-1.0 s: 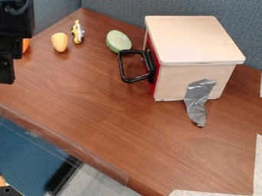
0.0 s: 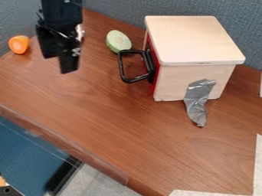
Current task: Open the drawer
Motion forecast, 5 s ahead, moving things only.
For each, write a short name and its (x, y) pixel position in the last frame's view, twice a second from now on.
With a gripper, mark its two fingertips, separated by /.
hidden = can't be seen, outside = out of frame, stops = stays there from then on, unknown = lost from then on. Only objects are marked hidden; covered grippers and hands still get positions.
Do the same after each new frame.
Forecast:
wooden drawer with red front: (178, 62) (178, 62) (178, 62) (178, 62) (178, 62) (178, 62) (176, 62) (165, 62) (150, 61) (135, 61) (128, 62)
black robot gripper: (69, 73)/(51, 57) (92, 72)/(67, 61) (115, 70)/(88, 61) (124, 73)/(98, 66) (131, 74)/(105, 68) (131, 74)/(107, 70) (125, 77)/(109, 75) (112, 76)/(103, 75) (97, 74)/(88, 73) (82, 71)/(73, 70) (74, 73)/(65, 72)

